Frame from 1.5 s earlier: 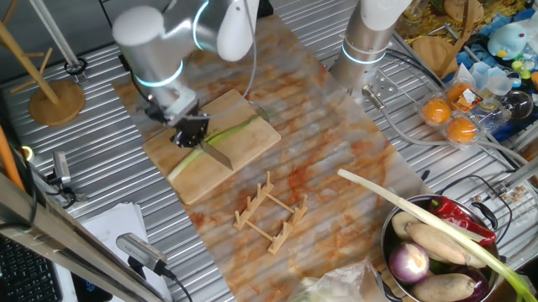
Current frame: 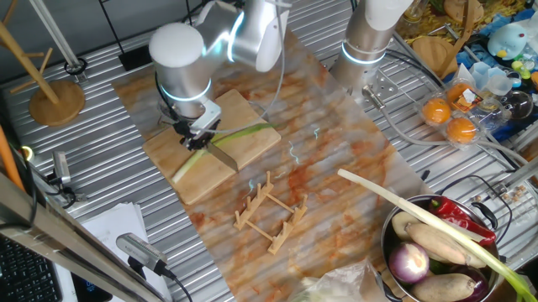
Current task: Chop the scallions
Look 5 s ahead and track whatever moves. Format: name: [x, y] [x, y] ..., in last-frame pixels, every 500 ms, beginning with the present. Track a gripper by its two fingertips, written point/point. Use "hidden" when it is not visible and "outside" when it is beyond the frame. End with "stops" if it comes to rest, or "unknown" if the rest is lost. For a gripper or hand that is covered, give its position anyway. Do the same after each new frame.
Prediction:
steel kitchen knife: [204, 145] [203, 144] [202, 143] [203, 143] [206, 145] [205, 141] [205, 138] [206, 141] [210, 147] [215, 150] [217, 146]
gripper: [205, 147]/[204, 147] [200, 140]/[200, 140] [201, 137]/[201, 137] [204, 146]/[204, 147] [207, 148]/[207, 149] [205, 141]/[205, 142] [204, 138]/[204, 139] [205, 141]/[205, 141] [211, 149]/[211, 149] [218, 155]/[218, 156] [222, 149]/[222, 150]

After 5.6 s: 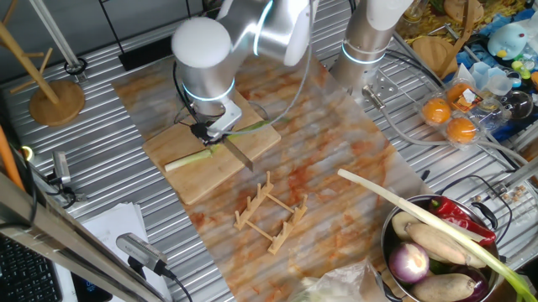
steel kitchen knife: [219, 140] [218, 143] [216, 145] [213, 149] [209, 152] [209, 151] [208, 149] [206, 145] [204, 142] [205, 138] [207, 137]
gripper: [220, 141]/[220, 141] [218, 149]/[218, 149] [217, 150]/[217, 150] [213, 153]/[213, 153] [211, 154]/[211, 154] [211, 154]/[211, 154] [209, 151]/[208, 151] [204, 144]/[204, 144] [203, 141]/[202, 141] [207, 139]/[207, 139] [208, 139]/[207, 139]

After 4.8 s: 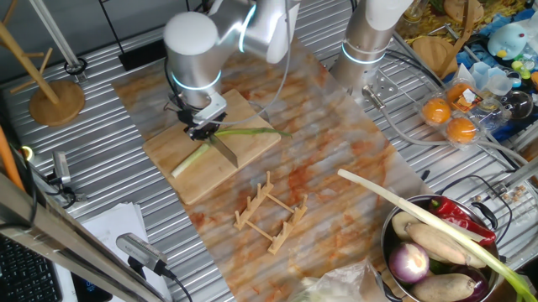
steel kitchen knife: [207, 136] [208, 138] [209, 143] [210, 147] [211, 148] [212, 148] [210, 145] [207, 139] [205, 137] [205, 139] [209, 144]
gripper: [208, 138]/[208, 138] [209, 140]/[208, 141] [210, 145]/[210, 145] [212, 149]/[212, 149] [214, 152]/[214, 152] [213, 152]/[213, 152] [210, 147]/[210, 148] [206, 140]/[206, 140] [203, 137]/[203, 137] [205, 142]/[205, 142] [209, 147]/[208, 148]

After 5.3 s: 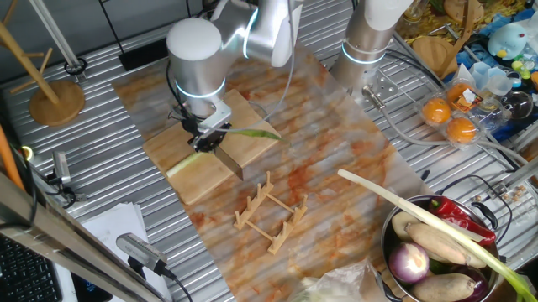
steel kitchen knife: [211, 147] [212, 148] [212, 149] [214, 149] [219, 146] [224, 143] [228, 141] [231, 140] [228, 142] [230, 157] [238, 173]
gripper: [212, 151]/[212, 151] [214, 153]/[214, 153] [214, 152]/[214, 153] [215, 154]/[214, 154] [220, 149]/[219, 150] [225, 146]/[225, 146] [227, 144]/[227, 144] [232, 142]/[232, 142] [229, 140]/[229, 140] [232, 162]/[231, 162] [245, 184]/[245, 184]

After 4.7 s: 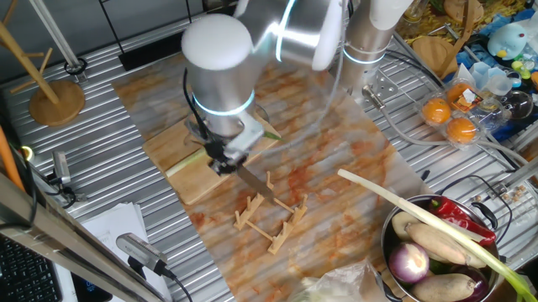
steel kitchen knife: [233, 165] [241, 178] [248, 188] [247, 184] [246, 183] [247, 185] [251, 184] [257, 188] [261, 190] [260, 198] [261, 198]
gripper: [237, 171]/[237, 172] [248, 189]/[247, 189] [249, 190]/[248, 190] [246, 186]/[246, 186] [247, 185]/[247, 186] [247, 184]/[247, 185] [253, 188]/[252, 188] [260, 193]/[260, 193] [263, 193]/[263, 193] [261, 200]/[260, 200] [263, 201]/[263, 201]

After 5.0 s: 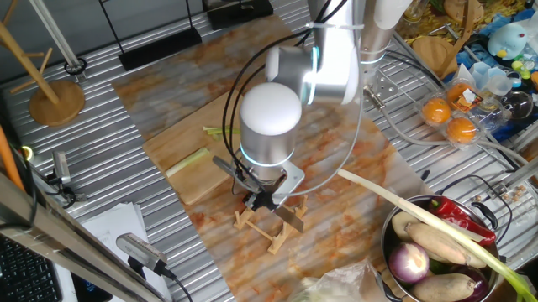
gripper: [263, 201]/[263, 201] [262, 202]/[262, 203] [265, 202]/[261, 207] [264, 200]/[259, 205] [261, 191]/[255, 197] [250, 174]/[250, 174] [237, 151]/[237, 151] [228, 138]/[228, 138] [224, 126]/[224, 126] [223, 119]/[223, 119] [222, 125]/[222, 125]

